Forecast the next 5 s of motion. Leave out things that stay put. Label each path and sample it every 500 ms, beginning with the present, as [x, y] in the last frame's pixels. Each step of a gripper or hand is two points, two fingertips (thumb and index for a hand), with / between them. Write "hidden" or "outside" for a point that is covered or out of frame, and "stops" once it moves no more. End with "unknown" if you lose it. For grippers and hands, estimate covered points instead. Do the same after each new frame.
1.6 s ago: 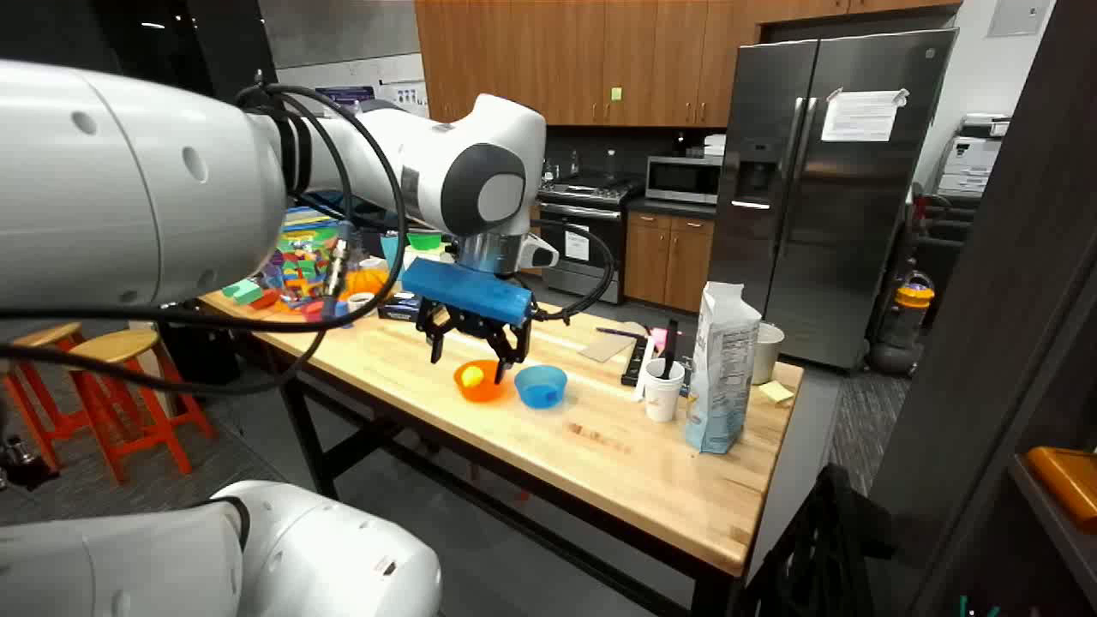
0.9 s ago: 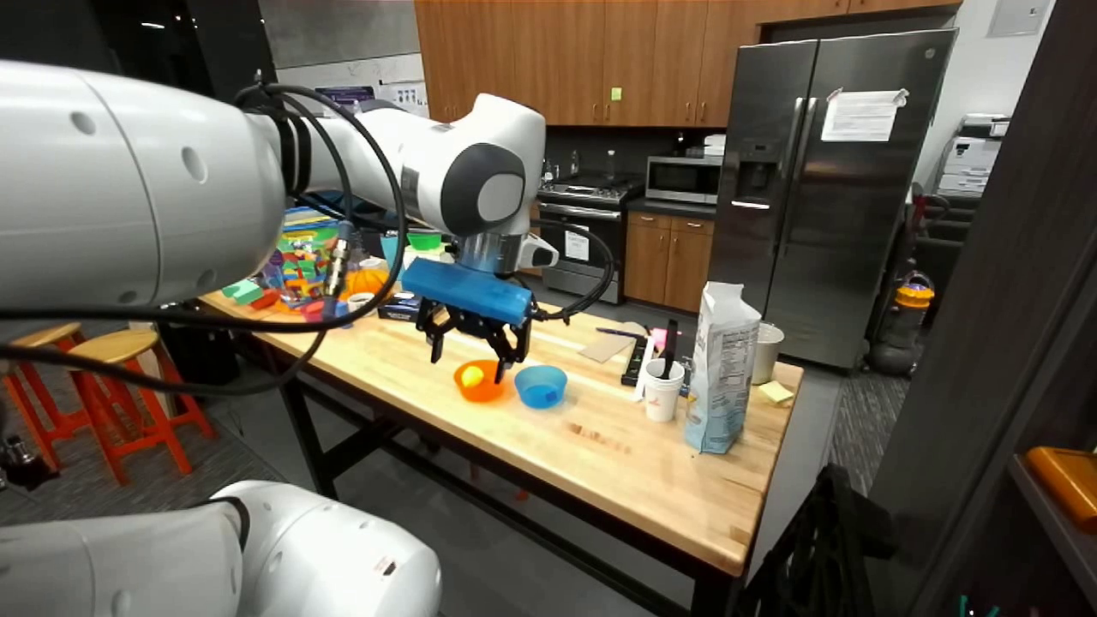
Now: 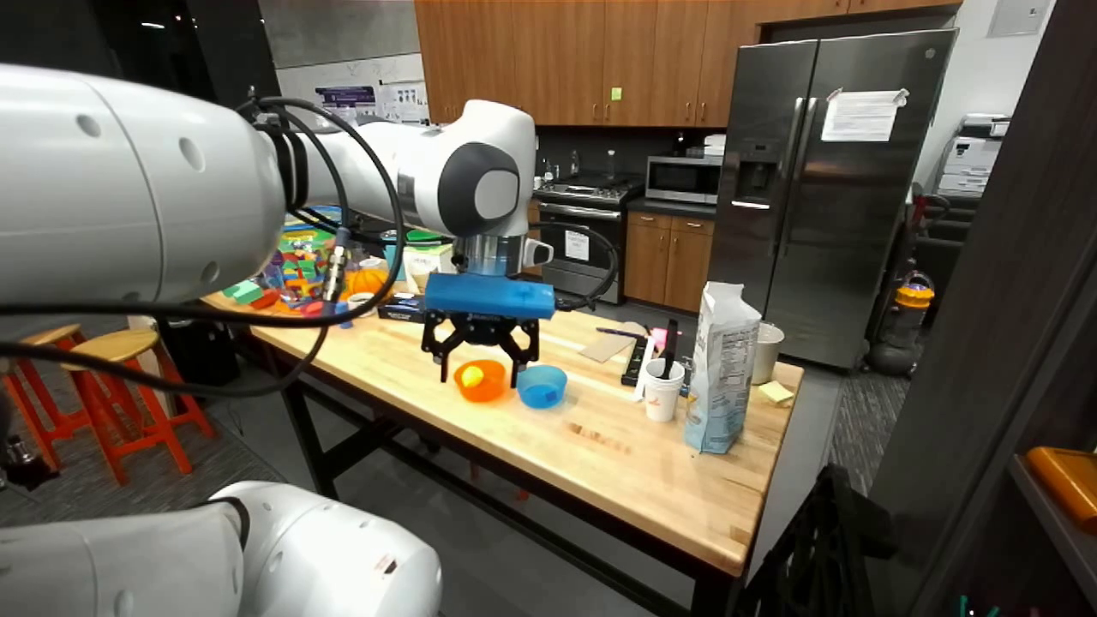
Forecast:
gripper: [510, 386]/[448, 381] [521, 388]/[461, 399] [510, 390]/[457, 409] [504, 395]/[455, 416] [500, 372]/[460, 399] [495, 371]/[471, 406] [495, 374]/[475, 411] [490, 379]/[487, 418] [447, 425]/[461, 465] [436, 445]/[453, 479] [444, 436]/[465, 469]

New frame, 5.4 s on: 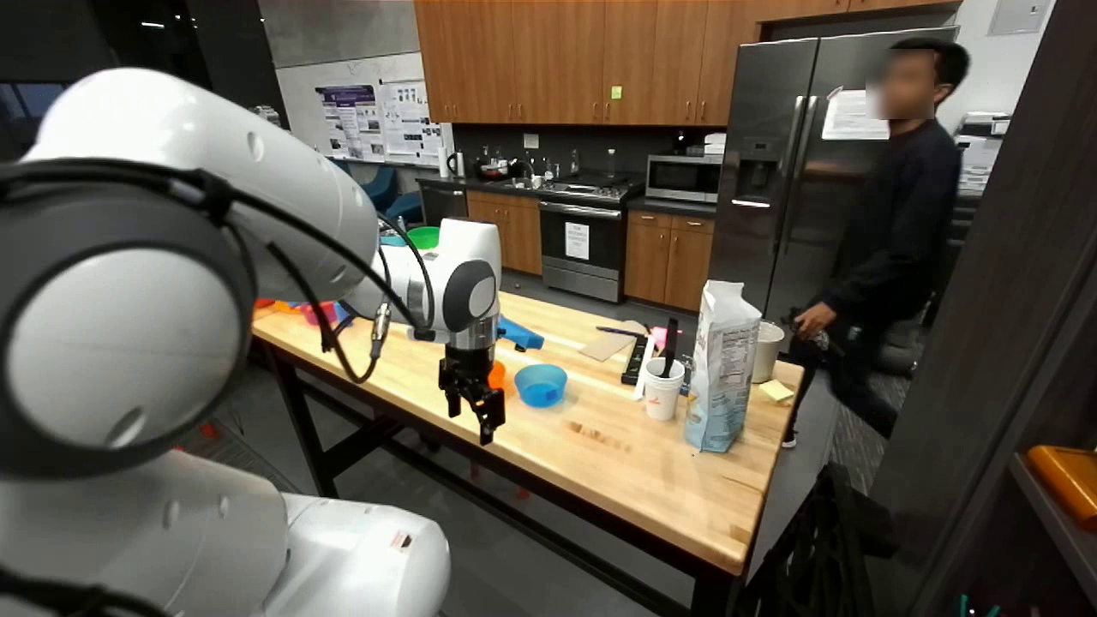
human hand on the left: [795, 320]/[799, 333] outside [530, 254]/[537, 260] outside outside outside outside outside outside outside outside
gripper: [457, 419]/[486, 443] [435, 406]/[469, 423] [455, 375]/[489, 388] [468, 369]/[500, 383] [476, 372]/[506, 387] [475, 375]/[503, 393] [484, 362]/[511, 379] [472, 353]/[499, 368] [467, 367]/[494, 384] [458, 369]/[484, 388] [447, 365]/[467, 388]

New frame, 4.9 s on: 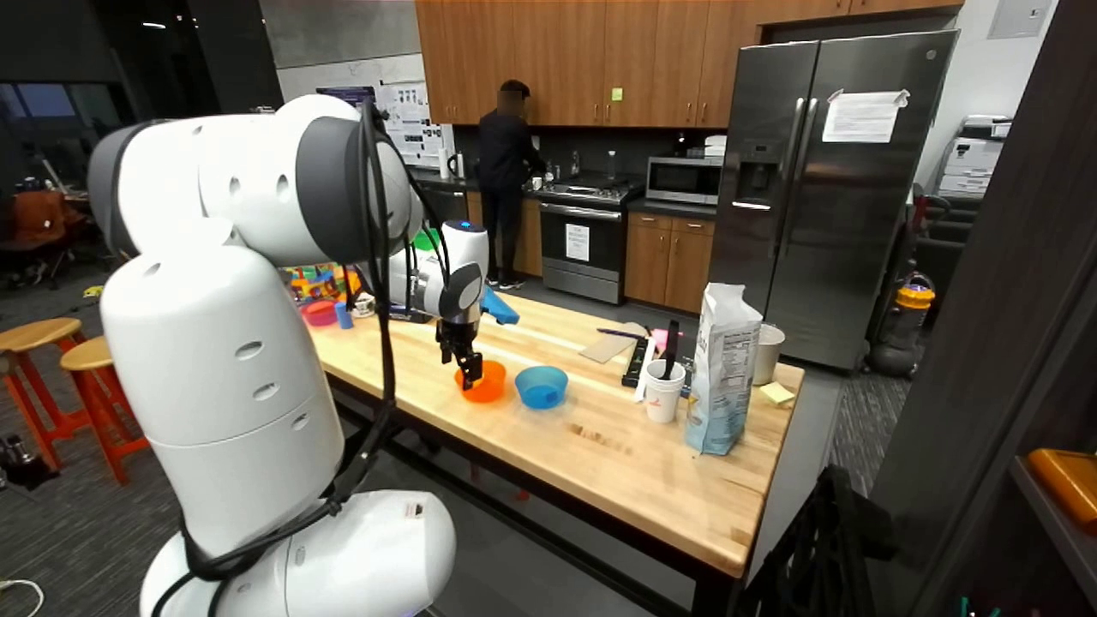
orange bowl: [482, 381] [482, 381] [482, 381] [482, 381] [482, 381] [483, 383] [486, 384] [492, 380] [495, 358] [504, 355] [515, 361]
gripper: [447, 364]/[467, 388] [446, 366]/[466, 390] [474, 356]/[482, 381] [497, 368]/[493, 391] [487, 385]/[476, 406] [489, 398]/[477, 418] [491, 401]/[486, 411] [489, 396]/[488, 398] [490, 375]/[489, 376] [495, 363]/[494, 363] [512, 378]/[511, 379]

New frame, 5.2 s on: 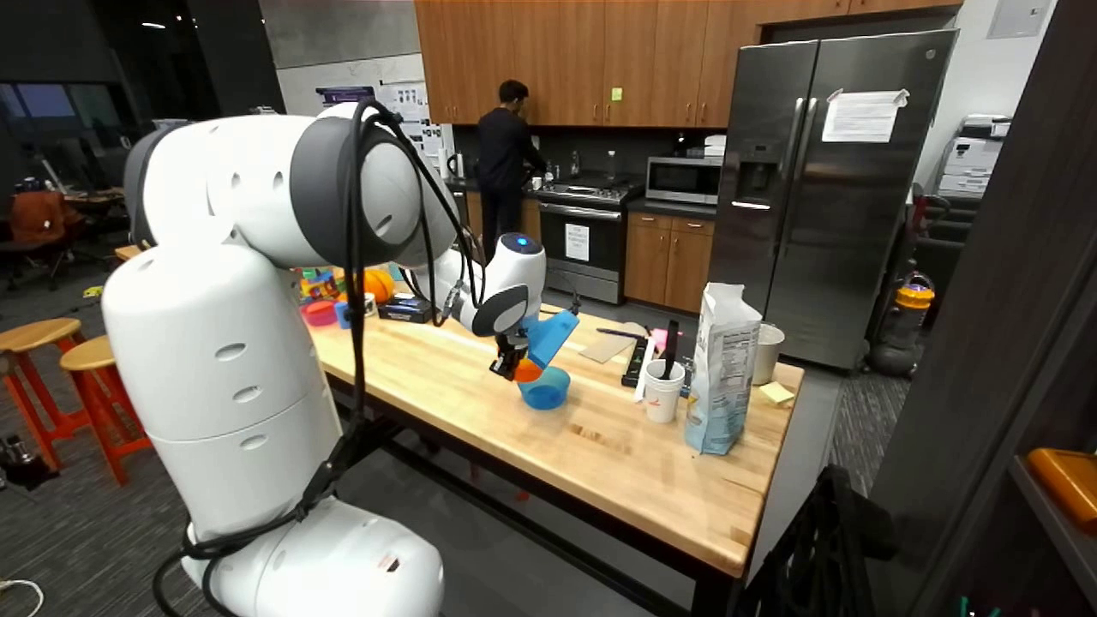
orange bowl: [519, 363] [514, 343] [508, 325] [502, 306] [502, 292] [502, 296] [502, 312] [507, 322] [520, 323] [534, 324] [531, 336]
black utensil: [669, 362] [669, 362] [669, 362] [669, 362] [669, 362] [669, 362] [669, 362] [669, 362] [672, 364] [675, 365] [667, 434]
gripper: [510, 377]/[509, 378] [505, 355]/[504, 356] [491, 343]/[490, 344] [478, 327]/[477, 328] [482, 302]/[481, 302] [473, 321]/[472, 322] [470, 329]/[468, 329] [491, 343]/[490, 344] [501, 329]/[500, 329] [507, 325]/[505, 325] [514, 309]/[512, 309]

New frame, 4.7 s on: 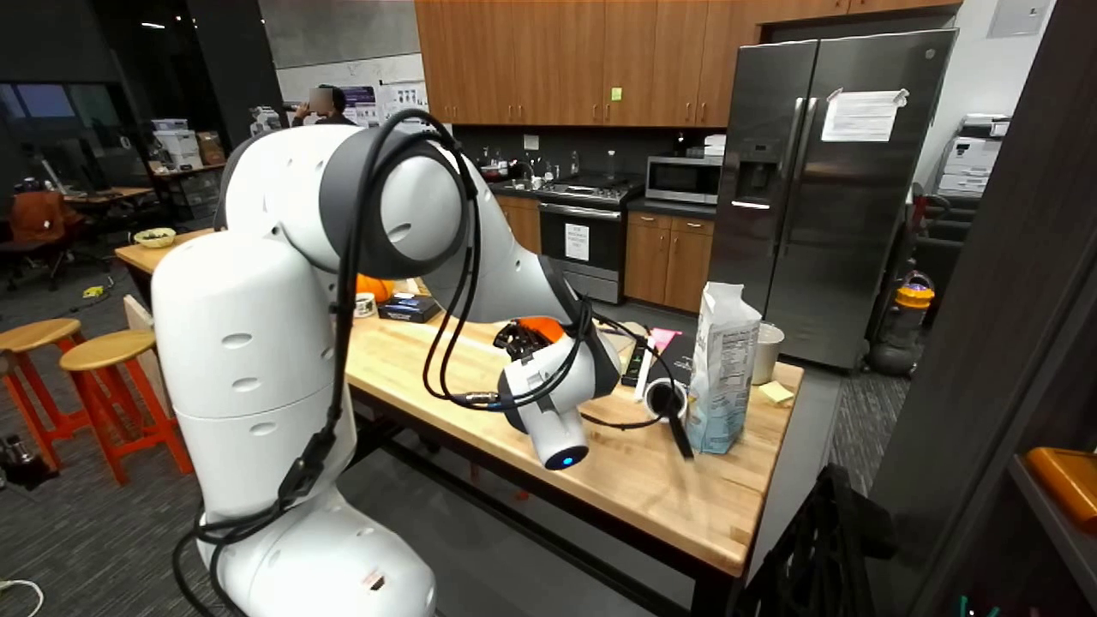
orange bowl: [538, 334] [525, 337] [507, 346] [482, 356] [469, 355] [471, 358] [482, 369] stops
black utensil: [674, 420] [662, 446] [655, 461] stops
gripper: [513, 318]/[512, 318] [503, 314]/[502, 314] [483, 351]/[481, 351] [461, 362]/[459, 363] [444, 367]/[442, 367] [447, 364]/[446, 365] [464, 380]/[463, 380] [467, 382]/[466, 383] [468, 383]/[467, 384] [469, 382]/[465, 386] [479, 373]/[466, 388]

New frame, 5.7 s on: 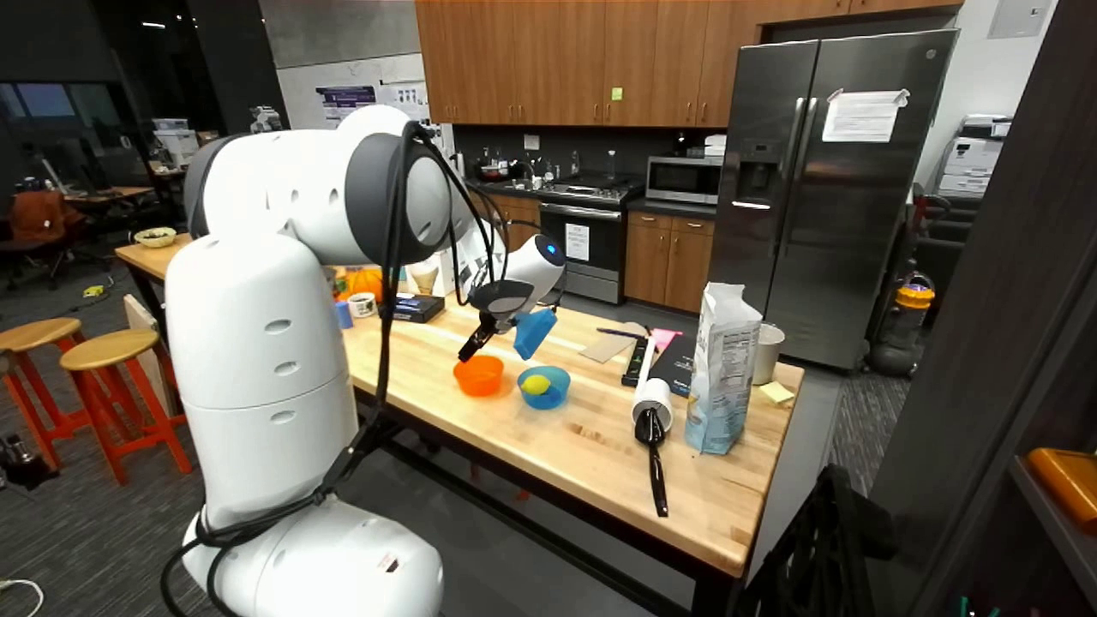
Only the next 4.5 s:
gripper: [482, 337]/[462, 360] [490, 350]/[471, 373] [507, 357]/[490, 382] [549, 372]/[535, 402] [570, 374]/[554, 404] [548, 379]/[529, 407] [550, 388]/[526, 414] [551, 394]/[526, 417] [530, 409]/[519, 419] [513, 408]/[512, 410]

